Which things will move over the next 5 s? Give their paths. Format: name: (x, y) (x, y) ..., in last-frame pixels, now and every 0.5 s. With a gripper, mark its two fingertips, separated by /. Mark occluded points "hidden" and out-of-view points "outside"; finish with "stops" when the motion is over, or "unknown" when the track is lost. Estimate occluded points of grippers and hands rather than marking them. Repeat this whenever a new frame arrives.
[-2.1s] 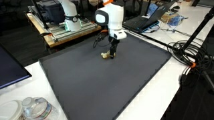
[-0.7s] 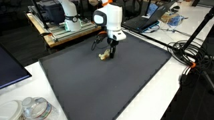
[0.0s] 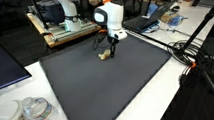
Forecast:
small tan toy figure: (105, 55) (105, 55) (105, 55) (105, 55) (105, 54) (105, 53) (106, 51) (106, 49) (106, 52) stops
gripper: (112, 57)/(113, 55) (111, 58)/(112, 52) (109, 58)/(110, 53) (110, 57)/(110, 55) (110, 56)/(110, 55) (109, 54)/(109, 53) (109, 51)/(109, 51) (110, 50)/(110, 49) (110, 50)/(110, 48) (109, 50)/(110, 45) (109, 45)/(114, 38)

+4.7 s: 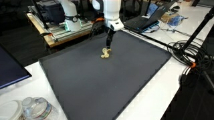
gripper: (109, 48)/(111, 42) (109, 43)/(115, 37) (109, 40)/(118, 37) (106, 44)/(115, 40) (100, 45)/(110, 42) (103, 45)/(112, 41) (101, 42)/(111, 39) (102, 35)/(111, 32) (109, 31)/(117, 28) (114, 38)/(120, 34) (119, 41)/(123, 38)

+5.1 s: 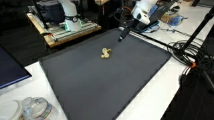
gripper: (119, 41)/(123, 38) (120, 41)/(125, 41) (121, 40)/(128, 41) (121, 39)/(127, 42) (114, 39)/(123, 42) (109, 39)/(118, 40) (103, 37)/(113, 38) (101, 35)/(110, 35) (101, 37)/(110, 34) (100, 44)/(107, 37) (97, 52)/(103, 43)

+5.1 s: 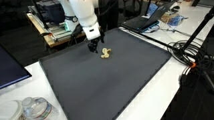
gripper: (96, 52)/(102, 43) (96, 57)/(100, 47) (95, 58)/(99, 48) (94, 55)/(98, 46) (96, 51)/(100, 44) (97, 52)/(100, 44) (102, 50)/(103, 44) (107, 49)/(105, 44) (106, 52)/(103, 47) (108, 54)/(105, 48) (108, 55)/(105, 49)

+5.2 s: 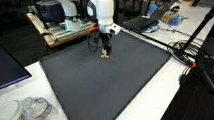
gripper: (108, 55)/(105, 50) (107, 56)/(105, 51) (106, 55)/(105, 54) (106, 54)/(106, 54) (106, 54)/(106, 54) (106, 54)/(106, 54) (106, 54)/(106, 54) (106, 54)/(106, 53) (107, 56)/(105, 51) (106, 56)/(104, 48) (102, 55)/(103, 47)

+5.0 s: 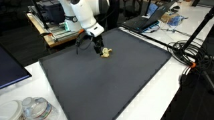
gripper: (102, 55)/(103, 47) (99, 51)/(104, 44) (100, 46)/(107, 40) (102, 43)/(109, 37) (101, 38)/(110, 35) (105, 37)/(115, 35) (106, 40)/(116, 38) (107, 43)/(116, 40) (101, 47)/(109, 42) (100, 49)/(104, 43) (101, 49)/(100, 43)

